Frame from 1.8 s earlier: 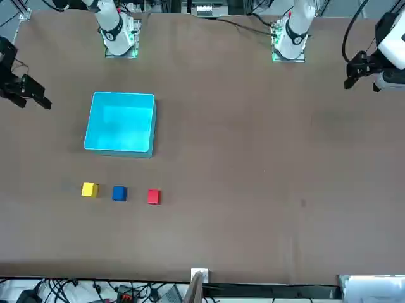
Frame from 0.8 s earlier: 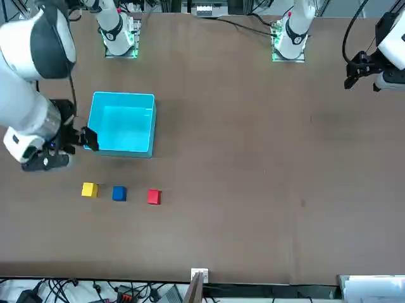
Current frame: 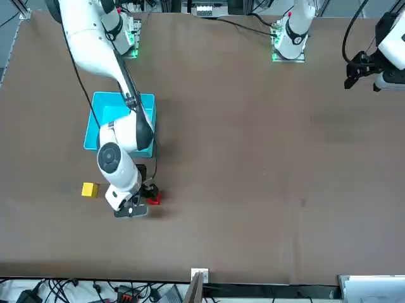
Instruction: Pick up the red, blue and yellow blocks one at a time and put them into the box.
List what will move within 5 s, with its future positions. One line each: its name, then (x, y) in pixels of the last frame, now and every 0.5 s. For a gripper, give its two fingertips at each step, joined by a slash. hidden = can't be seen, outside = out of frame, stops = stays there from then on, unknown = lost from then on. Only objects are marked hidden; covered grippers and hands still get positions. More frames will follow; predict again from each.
red block: (154, 197) (154, 197) (154, 197) (154, 197) (154, 197) (154, 198) (147, 197) (131, 179) (126, 147) (129, 124) (131, 118)
left gripper: (157, 196)/(143, 198) (160, 196)/(144, 198) (162, 196)/(145, 197) (163, 196)/(146, 197) (164, 196)/(147, 197) (163, 197)/(147, 198) (155, 195)/(140, 196) (140, 176)/(123, 177) (134, 144)/(118, 145) (136, 122)/(121, 122) (139, 116)/(124, 117)

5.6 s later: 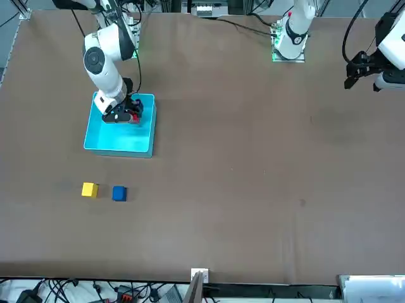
red block: (134, 116) (137, 120) (139, 124) stops
blue block: (120, 194) (120, 194) (120, 194) (120, 194) (120, 194) (120, 194) (120, 194) (114, 183) (106, 170) (103, 148) (110, 130)
left gripper: (141, 114)/(127, 116) (135, 120)/(120, 119) (127, 132)/(110, 130) (115, 164)/(95, 165) (117, 182)/(98, 184) (123, 189)/(105, 190) (128, 193)/(112, 194) (123, 184)/(107, 184) (115, 171)/(98, 171) (111, 149)/(94, 149) (119, 131)/(103, 131)

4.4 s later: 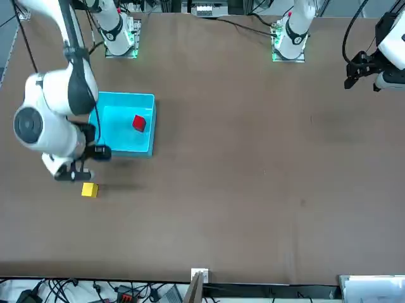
blue block: (101, 153) (108, 135) (116, 116) (122, 114) (124, 119) stops
left gripper: (109, 154)/(92, 154) (117, 135)/(101, 135) (124, 117)/(109, 117) (129, 114)/(115, 114) (132, 116)/(116, 116) (131, 120)/(114, 120) (109, 136)/(91, 137) (99, 157)/(80, 159) (93, 176)/(75, 178) (92, 184)/(74, 186) (95, 188)/(77, 190)

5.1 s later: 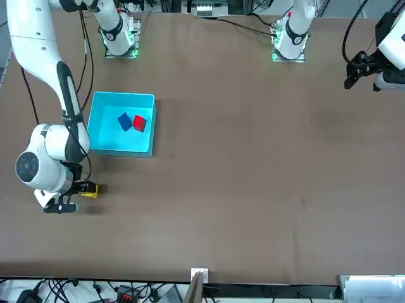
yellow block: (90, 190) (90, 190) (88, 189) (82, 180) (84, 153) (95, 132) (101, 124) (106, 117) (107, 116) (109, 115) (110, 114)
left gripper: (96, 189)/(78, 190) (99, 190)/(81, 191) (96, 189)/(80, 190) (89, 182)/(75, 179) (89, 161)/(78, 149) (98, 139)/(89, 128) (105, 130)/(95, 120) (110, 121)/(100, 114) (114, 117)/(101, 115) (115, 114)/(102, 114) (117, 114)/(103, 114)

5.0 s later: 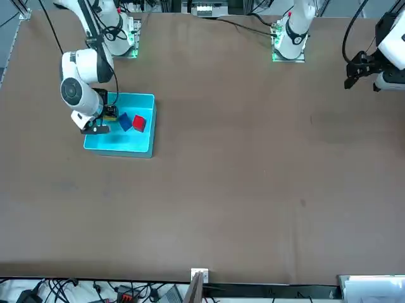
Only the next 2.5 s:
yellow block: (110, 114) (111, 122) stops
left gripper: (117, 114)/(103, 114) (118, 115)/(102, 116) (113, 118)/(97, 118) (91, 117)/(72, 117) (69, 116)/(46, 116) (46, 114)/(21, 115)

